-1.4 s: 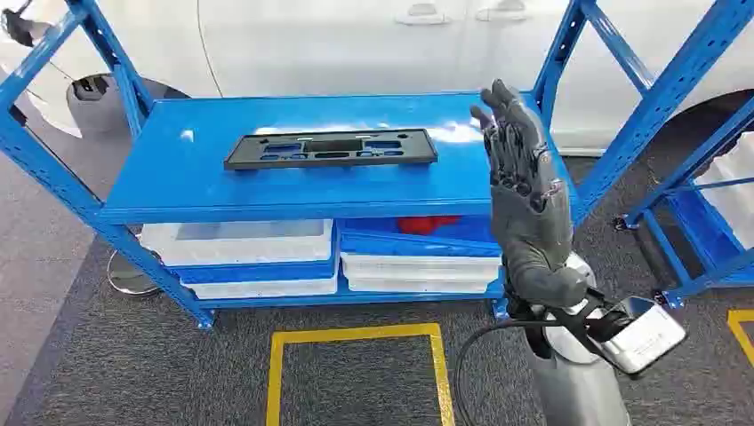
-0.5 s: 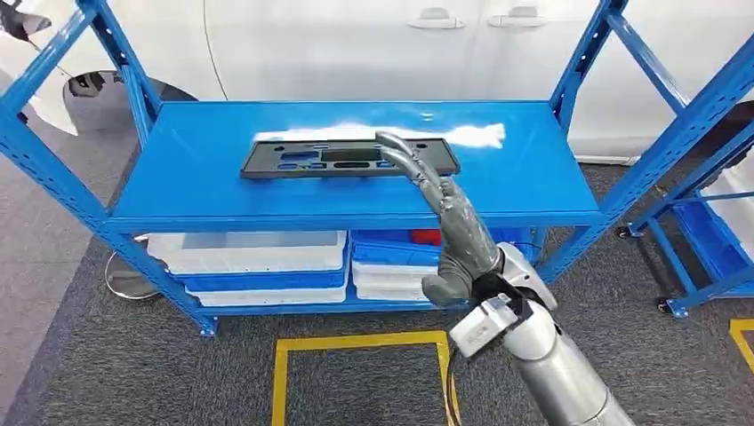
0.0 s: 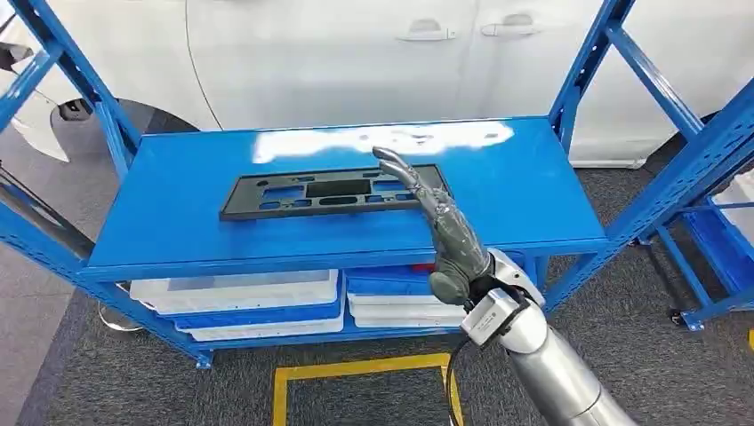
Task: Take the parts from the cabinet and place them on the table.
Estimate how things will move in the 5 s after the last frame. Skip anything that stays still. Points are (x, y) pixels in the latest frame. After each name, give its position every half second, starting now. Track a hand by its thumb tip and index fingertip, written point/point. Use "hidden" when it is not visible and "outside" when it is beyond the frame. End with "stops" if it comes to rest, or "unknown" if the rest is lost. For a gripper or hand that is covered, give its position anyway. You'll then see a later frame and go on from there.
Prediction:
black plastic license plate bracket: (337, 192) (345, 213) (354, 235) (359, 247) (363, 253) (366, 257) (370, 258) (372, 259) (370, 255) (365, 237) (359, 209)
right robot hand: (437, 282)/(373, 148) (438, 275)/(379, 146) (439, 268)/(385, 143) (415, 281)/(367, 179) (373, 309)/(333, 241) (345, 316)/(308, 263) (325, 310)/(289, 258) (314, 302)/(281, 253) (341, 286)/(317, 246) (354, 267)/(334, 227) (358, 246)/(339, 200)

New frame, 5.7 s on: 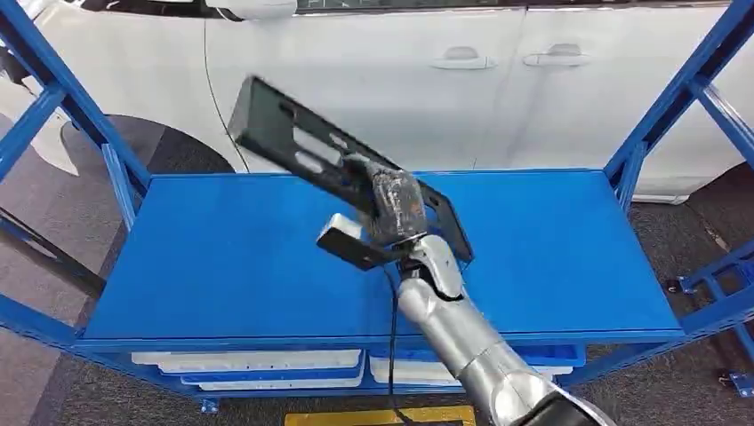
black plastic license plate bracket: (351, 171) (467, 142) (459, 193) (390, 229) (346, 255) (337, 263) (332, 267) (327, 266) (330, 273) (328, 286) (327, 298)
right robot hand: (363, 215)/(346, 161) (476, 209)/(480, 153) (502, 262)/(497, 205) (436, 272)/(421, 221) (401, 294)/(386, 245) (398, 303)/(381, 255) (399, 306)/(380, 258) (403, 305)/(384, 256) (405, 312)/(386, 263) (406, 333)/(382, 287) (406, 353)/(379, 311)

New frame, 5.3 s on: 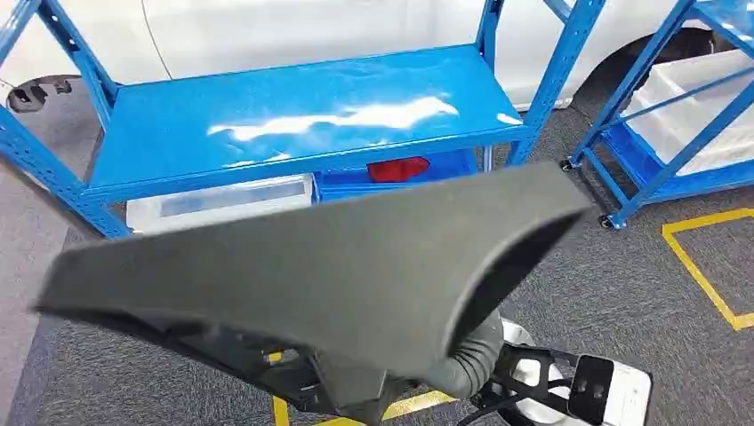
black plastic license plate bracket: (326, 306) (412, 388) (437, 354) (355, 295) (331, 251) (340, 239) (372, 238) (379, 239) (374, 259) (367, 293) (392, 322)
right robot hand: (406, 365)/(377, 326) (430, 371)/(401, 306) (445, 371)/(415, 311) (425, 310)/(401, 268) (396, 261)/(390, 221) (399, 240)/(398, 205) (423, 239)/(415, 208) (430, 240)/(419, 208) (437, 250)/(428, 215) (440, 250)/(431, 214) (443, 250)/(427, 213)

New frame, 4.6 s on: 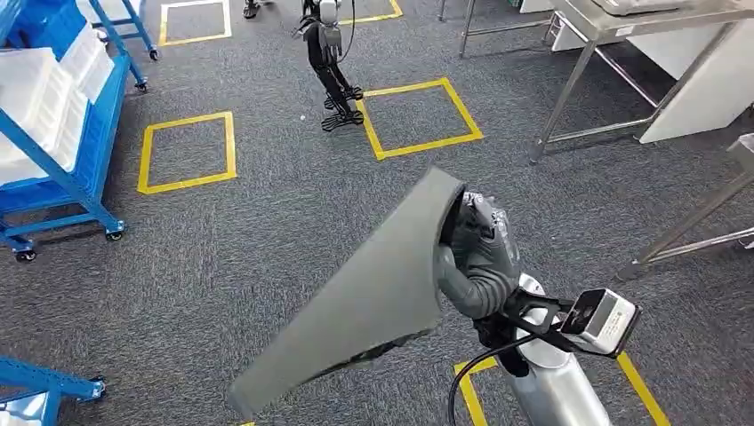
black plastic license plate bracket: (365, 300) (398, 327) (420, 333) (424, 336) (449, 323) (455, 316) (450, 312) (453, 306) stops
right robot hand: (441, 249)/(431, 213) (444, 251)/(426, 213) (454, 253)/(435, 216) (456, 255)/(438, 219) (455, 245)/(438, 210) (455, 240)/(438, 202) (450, 236)/(433, 201) (451, 232)/(434, 197) (450, 231)/(434, 195) stops

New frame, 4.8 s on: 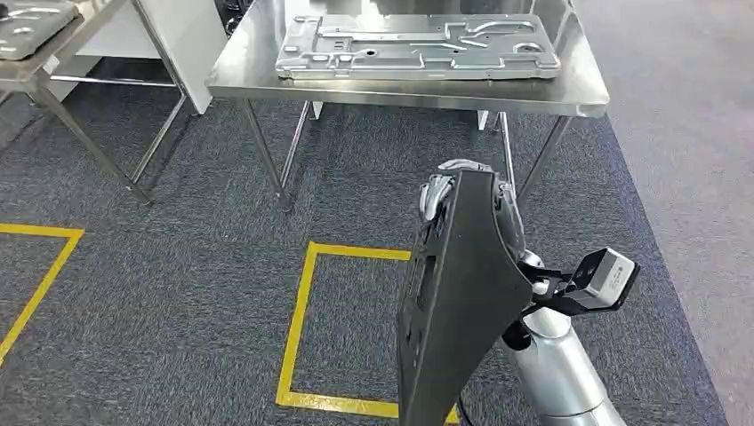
black plastic license plate bracket: (454, 300) (458, 302) (461, 305) (461, 310) (463, 312) (466, 311) (461, 305) (451, 278) (456, 238) (450, 196) (433, 175)
right robot hand: (451, 227)/(434, 191) (449, 224)/(432, 189) (448, 222)/(430, 189) (449, 226)/(431, 193) (451, 228)/(433, 193) (453, 227)/(436, 192) (449, 222)/(432, 188) (454, 199)/(435, 165) (467, 167)/(444, 134) (473, 139)/(455, 102) (474, 128)/(463, 85)

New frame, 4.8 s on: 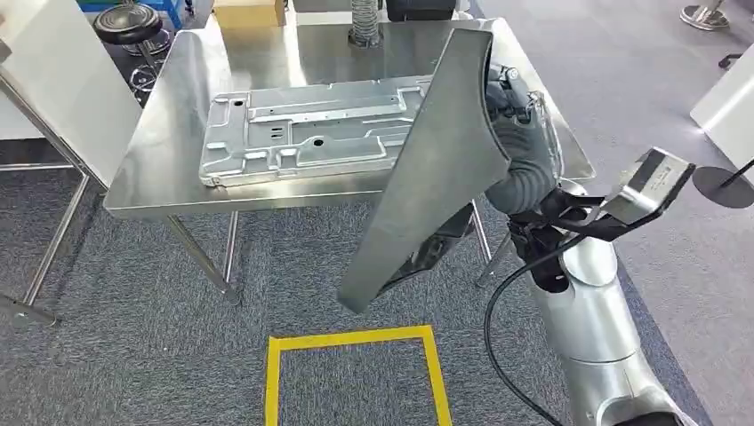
black plastic license plate bracket: (432, 174) (435, 177) (438, 180) (436, 157) (433, 129) (430, 100) (426, 94) (462, 108) (480, 100) (529, 73) (545, 59)
right robot hand: (472, 127)/(462, 85) (476, 128)/(465, 85) (480, 129)/(468, 85) (494, 92)/(484, 61) (510, 46)/(502, 30) (527, 0)/(521, 0) (518, 0)/(511, 0) (512, 35)/(508, 0) (552, 7)/(539, 0) (578, 2)/(564, 0) (565, 6)/(550, 0)

